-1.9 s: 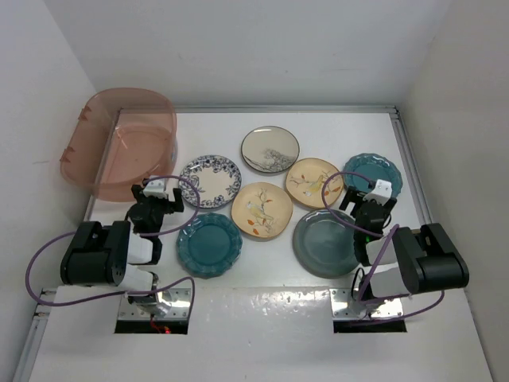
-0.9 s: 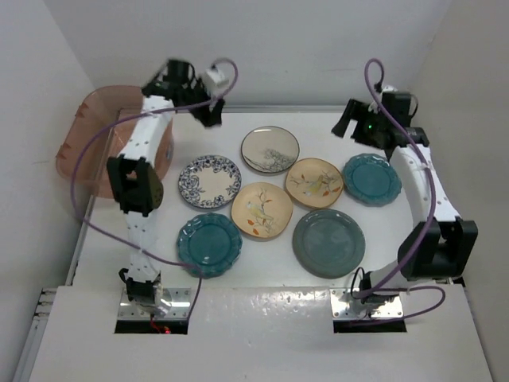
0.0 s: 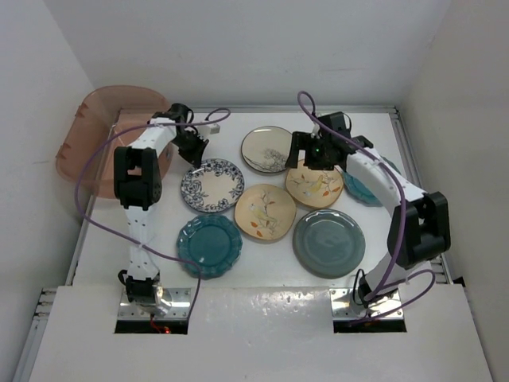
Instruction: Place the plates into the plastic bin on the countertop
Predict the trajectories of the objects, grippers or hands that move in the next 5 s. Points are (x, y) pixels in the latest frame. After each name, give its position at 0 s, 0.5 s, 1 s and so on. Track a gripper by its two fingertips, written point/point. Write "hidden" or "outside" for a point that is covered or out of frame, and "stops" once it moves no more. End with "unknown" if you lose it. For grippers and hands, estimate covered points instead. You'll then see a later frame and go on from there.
blue floral plate: (212, 185) (216, 182) (220, 168) (224, 155) (227, 142) (215, 128) (127, 115) (132, 140) (137, 152) stops
cream plate with tree pattern: (270, 149) (270, 149) (270, 149) (270, 149) (270, 149) (270, 149) (270, 149) (270, 149) (270, 149) (259, 146) (240, 131)
robot's left gripper: (200, 166)/(200, 166) (206, 153)/(206, 153) (207, 153)/(207, 153) (203, 146)/(212, 153) (212, 141)/(217, 144) (207, 131)/(208, 131) (86, 102)/(87, 102) (129, 149)/(130, 148) (110, 162)/(129, 153) (114, 105)/(140, 111) (206, 123)/(220, 130)
robot's right gripper: (287, 165)/(310, 167) (250, 169)/(262, 168) (239, 178)/(241, 178) (247, 171)/(247, 171) (250, 147)/(250, 147) (247, 136)/(259, 142) (262, 132)/(278, 138) (286, 122)/(299, 131) (300, 141)/(309, 149) (282, 147)/(282, 147) (267, 124)/(267, 124)

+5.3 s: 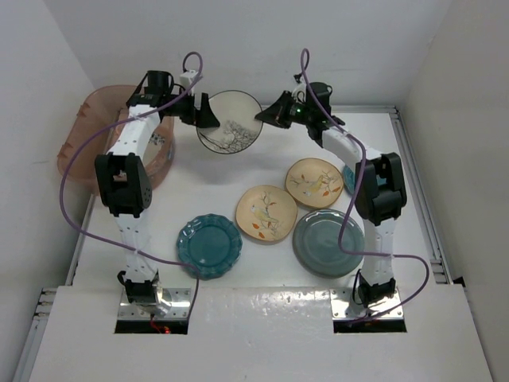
cream plate with tree pattern: (230, 122) (231, 127) (160, 114) (119, 124) (133, 149) (135, 154) stops
large grey-green plate: (328, 243) (328, 243) (328, 243) (328, 243) (328, 243) (328, 243) (328, 243) (328, 243) (310, 237) (294, 227) (287, 216)
tan bird plate: (266, 213) (266, 213) (266, 213) (266, 213) (266, 213) (266, 213) (266, 213) (266, 213) (254, 204) (241, 194) (234, 189)
tan bird plate: (314, 183) (314, 183) (314, 183) (314, 183) (314, 183) (314, 183) (314, 183) (314, 183) (313, 180) (313, 175) (313, 171)
robot's left gripper: (205, 118)/(219, 124) (213, 128)/(213, 128) (153, 99)/(153, 99) (110, 138)/(110, 138) (119, 161)/(126, 156) (106, 167)/(129, 160) (101, 109)/(130, 116) (141, 115)/(165, 123) (142, 116)/(166, 123) (143, 117)/(167, 123) (156, 118)/(179, 126)
robot's right gripper: (258, 116)/(258, 116) (258, 121)/(258, 121) (255, 115)/(266, 127) (263, 130)/(276, 143) (279, 139)/(293, 151) (321, 142)/(337, 156) (367, 193)/(374, 203) (351, 222)/(367, 241) (336, 245)/(343, 253) (315, 239)/(316, 241) (312, 216)/(313, 217)

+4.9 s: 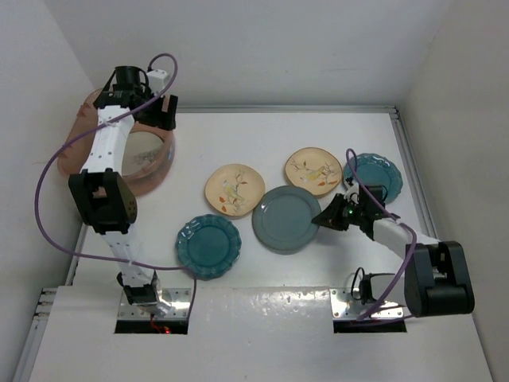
large grey-green plate: (287, 218) (286, 207) (293, 201) (298, 190) (291, 175) (287, 161) (216, 102) (100, 104) (132, 141) (135, 154) (136, 154)
robot's left gripper: (151, 119)/(175, 126) (192, 126)/(210, 137) (246, 155)/(255, 166) (270, 166)/(277, 173) (276, 167)/(277, 168) (269, 149)/(270, 149) (232, 99)/(232, 99) (78, 97)/(78, 97) (111, 133)/(113, 131) (109, 168)/(123, 161) (108, 143)/(131, 141)
robot's right gripper: (313, 220)/(314, 221) (310, 200)/(310, 200) (320, 194)/(320, 194) (325, 181)/(325, 182) (318, 170)/(318, 170) (310, 149)/(317, 157) (312, 148)/(321, 160) (296, 142)/(306, 152) (295, 145)/(305, 155) (296, 151)/(308, 161) (324, 159)/(338, 172)

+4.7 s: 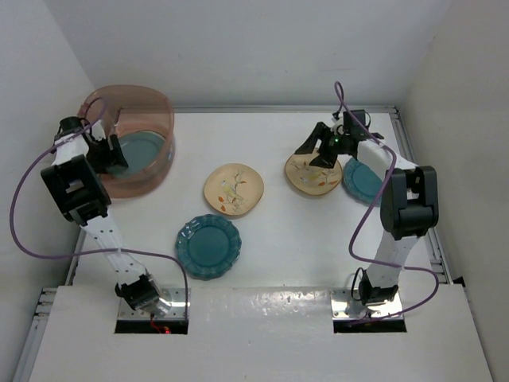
teal scalloped plate: (372, 179) (372, 179) (371, 173) (375, 162) (367, 150) (285, 142) (243, 141) (172, 106) (131, 118) (134, 145) (138, 150)
robot's left gripper: (109, 170)/(127, 164) (111, 120)/(136, 121) (143, 120)/(166, 125) (151, 118)/(174, 124) (185, 120)/(204, 128) (233, 131)/(245, 137) (226, 145)/(227, 144) (184, 112)/(184, 112) (100, 124)/(100, 124) (114, 154)/(122, 148) (109, 168)/(131, 162)
robot's right gripper: (298, 153)/(310, 162) (361, 171)/(369, 185) (383, 188)/(386, 200) (385, 183)/(385, 183) (397, 158)/(397, 158) (294, 131)/(294, 131) (267, 130)/(268, 130) (261, 114)/(272, 126) (267, 121)/(280, 134) (268, 121)/(282, 132) (262, 147)/(281, 153)

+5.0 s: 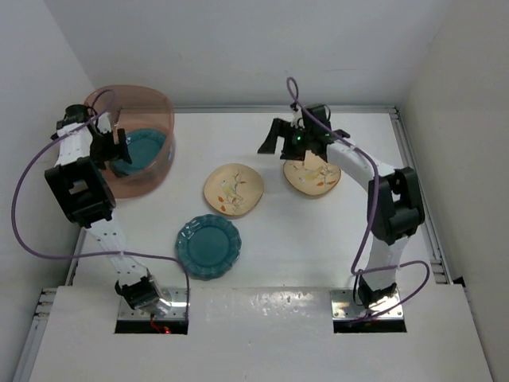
teal scalloped plate: (209, 246) (209, 246) (207, 246) (205, 181) (204, 154) (187, 124) (142, 122) (125, 142) (136, 149) stops
robot's left gripper: (107, 167)/(129, 162) (84, 170)/(113, 165) (87, 176)/(118, 173) (155, 153)/(175, 159) (188, 148)/(194, 150) (186, 131)/(186, 131) (85, 117)/(85, 117) (116, 148)/(117, 147) (118, 159)/(133, 153) (100, 165)/(123, 158) (142, 124)/(162, 128)
robot's right gripper: (259, 153)/(279, 158) (239, 242)/(250, 241) (231, 243)/(231, 243) (237, 192)/(237, 192) (227, 151)/(227, 151) (221, 137)/(234, 143) (247, 136)/(262, 145) (261, 141)/(277, 152) (259, 175)/(273, 182) (257, 185)/(257, 186) (259, 172)/(259, 172)

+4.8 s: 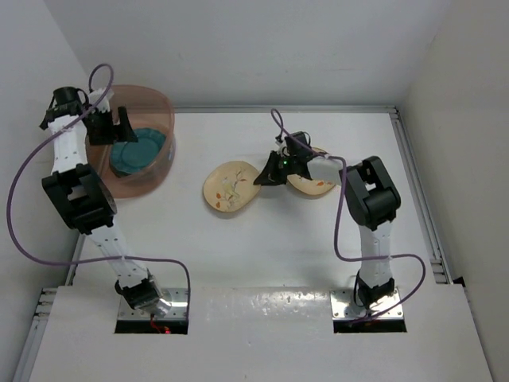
tan bird plate: (232, 186) (229, 169) (226, 152) (216, 135) (173, 125) (125, 137) (135, 147) stops
tan bird plate: (312, 171) (312, 171) (312, 171) (312, 171) (312, 171) (312, 171) (311, 171) (279, 158) (231, 143) (227, 143) (175, 116)
robot's left gripper: (116, 141)/(138, 139) (193, 129)/(206, 135) (209, 141)/(209, 141) (208, 144)/(208, 144) (116, 109)/(116, 109) (119, 147)/(119, 147) (114, 159)/(127, 151) (93, 147)/(117, 141) (192, 119)/(208, 126) (210, 139)/(210, 139) (132, 103)/(132, 103)
robot's right gripper: (257, 182)/(257, 182) (251, 137)/(251, 137) (251, 138)/(251, 138) (246, 136)/(258, 143) (299, 144)/(314, 158) (335, 167)/(347, 180) (327, 176)/(332, 182) (315, 174)/(315, 174) (255, 139)/(255, 139) (252, 142)/(252, 142) (262, 134)/(277, 145)

